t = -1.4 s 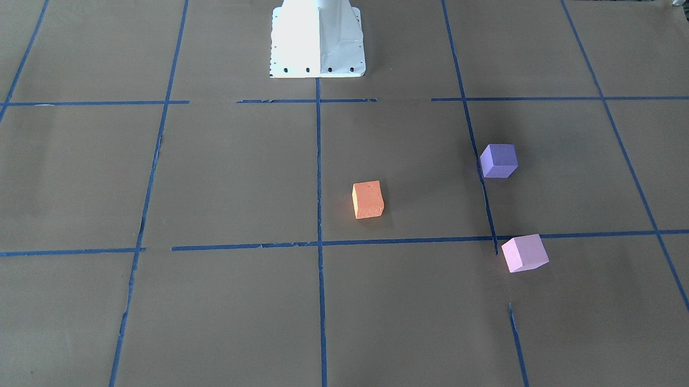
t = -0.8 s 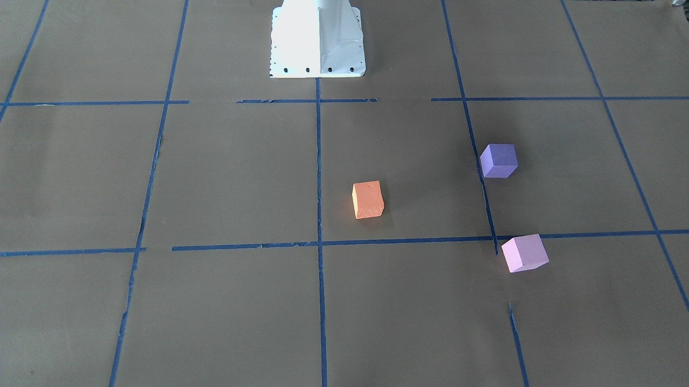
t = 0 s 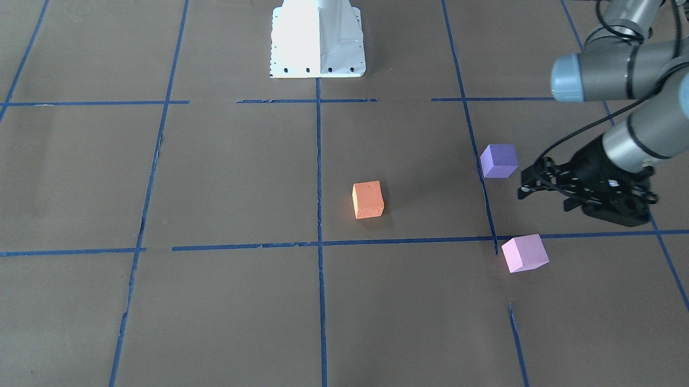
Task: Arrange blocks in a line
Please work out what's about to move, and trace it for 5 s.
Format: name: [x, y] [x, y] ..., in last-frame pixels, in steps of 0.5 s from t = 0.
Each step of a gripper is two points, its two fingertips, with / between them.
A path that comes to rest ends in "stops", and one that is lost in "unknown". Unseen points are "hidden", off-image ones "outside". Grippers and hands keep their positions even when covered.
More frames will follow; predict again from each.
orange block: [368, 200] [368, 200] [368, 200] [380, 202] [394, 204] [410, 205] [450, 204] [489, 204] [505, 204] stops
robot's left gripper: [562, 207]/[519, 195] [443, 202]/[403, 198] [398, 203]/[360, 203] [386, 197]/[350, 200] [381, 201]/[354, 203] [422, 207]/[401, 208] [516, 214]/[494, 212] [519, 209]/[498, 206] [523, 208]/[494, 204] [594, 214]/[551, 210] outside

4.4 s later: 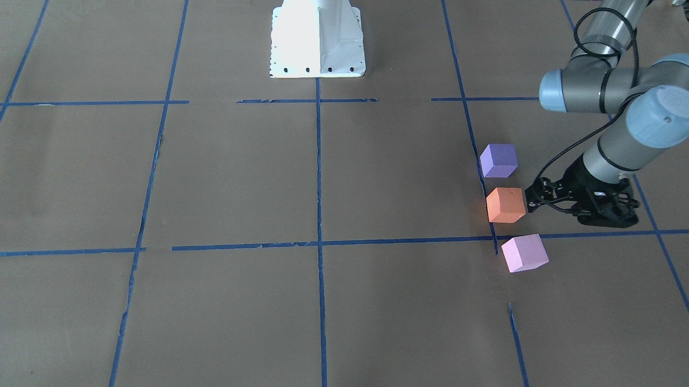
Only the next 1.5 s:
robot's left gripper: [571, 213]/[530, 209] outside/[680, 192] outside outside

